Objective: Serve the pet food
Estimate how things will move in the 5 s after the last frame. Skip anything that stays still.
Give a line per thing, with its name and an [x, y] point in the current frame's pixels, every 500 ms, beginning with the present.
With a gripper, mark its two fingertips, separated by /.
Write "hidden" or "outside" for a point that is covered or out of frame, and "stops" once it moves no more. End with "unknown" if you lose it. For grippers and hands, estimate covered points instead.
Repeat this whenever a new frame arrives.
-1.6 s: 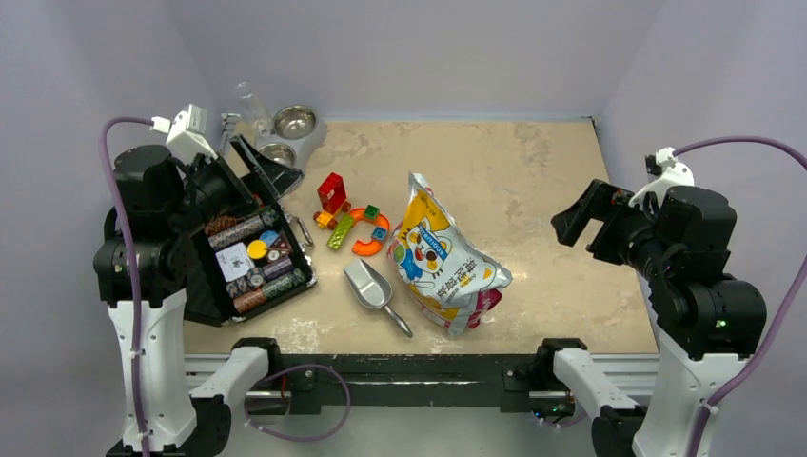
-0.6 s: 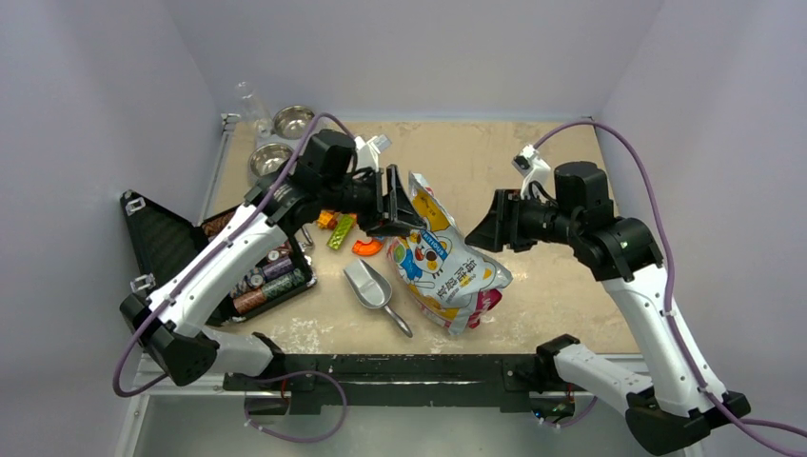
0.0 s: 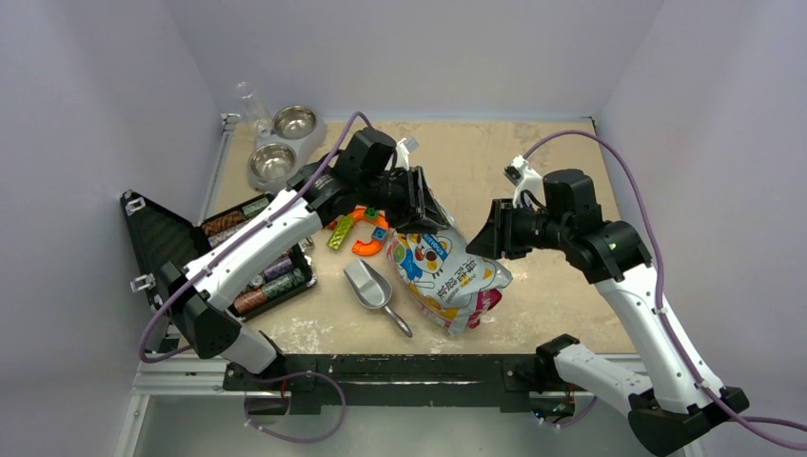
robot's left gripper: [438, 231]/[448, 226] [447, 227]/[453, 224] [453, 222]/[453, 222] [453, 222]/[453, 222] [452, 223]/[452, 223] [453, 221]/[453, 221] [449, 223]/[449, 223] [447, 224]/[447, 224] stops
robot's right gripper: [467, 249]/[477, 247] [465, 247]/[474, 246] [465, 217]/[472, 217] [454, 223]/[461, 221] [462, 219]/[462, 219] [458, 223]/[466, 220] [450, 225]/[455, 224] [451, 228]/[453, 227] [455, 225]/[456, 225] [445, 234]/[450, 231] [447, 231]/[448, 231]

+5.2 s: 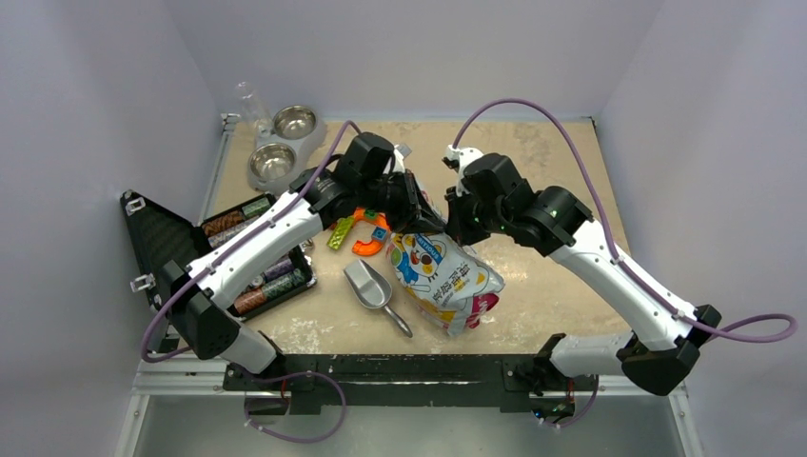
pet food bag: [444, 265] [443, 267] [440, 268] [438, 267] [452, 258] [510, 230] [486, 246] [478, 254] [482, 257] [481, 261] [483, 268]
robot's left gripper: [443, 230]/[444, 229] [435, 242]/[443, 236] [424, 239]/[424, 239] [412, 242]/[412, 242] [413, 238]/[413, 238] [455, 207]/[455, 207] [394, 253]/[408, 254] [366, 233]/[381, 231] [433, 260]/[445, 257] [365, 286]/[386, 276] [374, 319]/[389, 300]
robot's right gripper: [446, 233]/[446, 233] [446, 235]/[446, 235] [461, 219]/[461, 219] [436, 236]/[448, 231] [496, 228]/[496, 228] [554, 188]/[554, 188] [472, 230]/[472, 230] [476, 241]/[476, 241] [471, 251]/[472, 251] [481, 264]/[482, 264] [487, 273]/[487, 273]

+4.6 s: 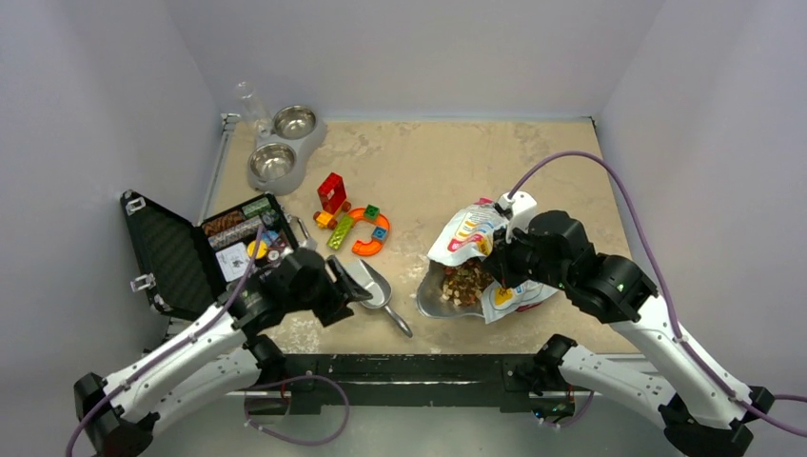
pet food bag: [480, 263] [484, 269] [487, 276] [488, 278] [488, 278] [488, 273] [487, 270] [483, 262] [483, 257] [482, 260] [488, 257]
metal scoop: [373, 292] [385, 289] [397, 286] [401, 286] [403, 287] [401, 284] [393, 285] [389, 302] [424, 277] [434, 293] [447, 280]
robot's left gripper: [354, 311]/[370, 296] [385, 328]/[399, 308] [409, 325]/[415, 321] [383, 326]/[395, 329] [372, 326]/[389, 327] [390, 327]/[396, 326] [382, 300]/[389, 299] [352, 348]/[360, 349] [395, 313]/[404, 314] [408, 332]/[416, 332] [430, 311]/[438, 311]
robot's right gripper: [482, 265]/[482, 265] [491, 276]/[491, 276] [495, 278]/[495, 278] [490, 277]/[490, 277] [485, 270]/[485, 270] [480, 259]/[480, 259] [482, 254]/[482, 254] [466, 228]/[466, 228] [464, 233]/[464, 233] [466, 251]/[466, 251] [471, 248]/[471, 248]

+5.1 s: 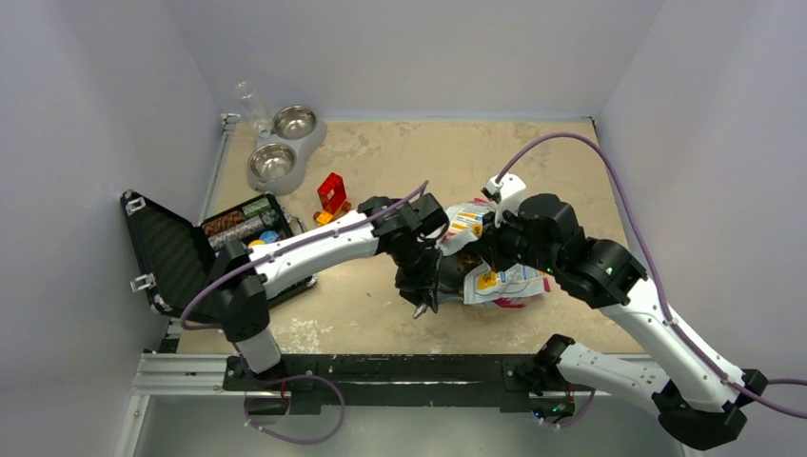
metal scoop: [448, 276] [451, 270] [455, 264] [456, 263] [459, 260] [461, 262] [463, 264] [462, 265] [458, 269] [460, 269] [469, 265]
robot's left gripper: [427, 308]/[435, 309] [427, 310]/[435, 309] [453, 287]/[460, 285] [438, 284]/[444, 285] [440, 266]/[446, 267] [442, 275]/[448, 276] [449, 285]/[462, 282] [452, 288]/[461, 284] [442, 293]/[447, 291] [451, 286]/[457, 283] [446, 290]/[451, 289]
robot's right gripper: [474, 246]/[474, 246] [481, 247]/[482, 247] [486, 243]/[486, 243] [493, 246]/[493, 246] [498, 244]/[498, 243] stops

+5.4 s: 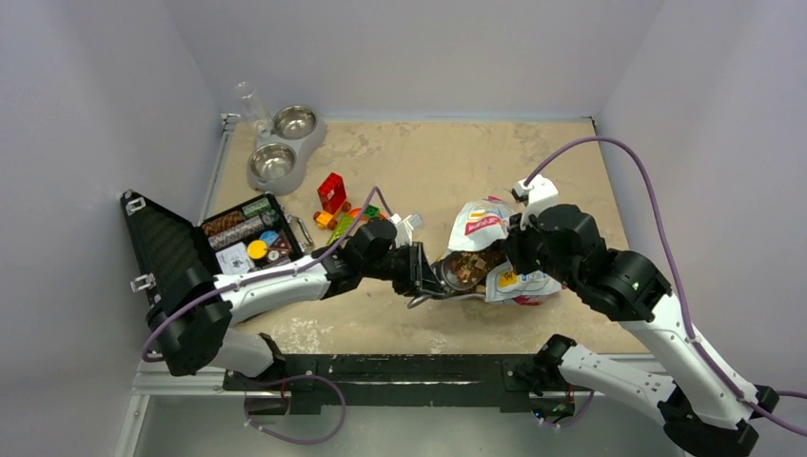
metal scoop: [458, 273] [458, 273] [454, 271] [434, 282] [414, 262] [373, 206] [325, 151] [294, 120] [293, 124] stops
robot's left gripper: [441, 293]/[445, 292] [442, 290]/[445, 289] [437, 290]/[439, 288] [410, 305]/[412, 303] [391, 293]/[393, 291] [388, 195]/[390, 191] [332, 148]/[334, 143] [303, 135]/[303, 130] stops

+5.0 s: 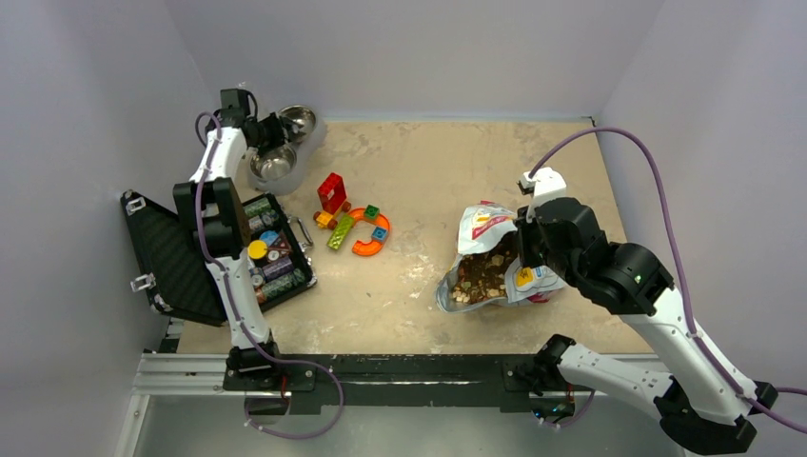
metal scoop: [290, 128] [291, 126] [291, 126] [291, 126] [291, 126] [291, 127] [291, 127] [291, 128] [291, 127] [305, 129] [325, 133]
robot's left gripper: [304, 134]/[303, 129] [304, 126]/[302, 122] [307, 123]/[305, 119] [309, 124]/[306, 119] [308, 125]/[306, 121] [304, 112]/[301, 108] [305, 117]/[303, 113] [307, 125]/[304, 121] [308, 128]/[306, 124] [304, 115]/[302, 111] [329, 142]/[329, 136]

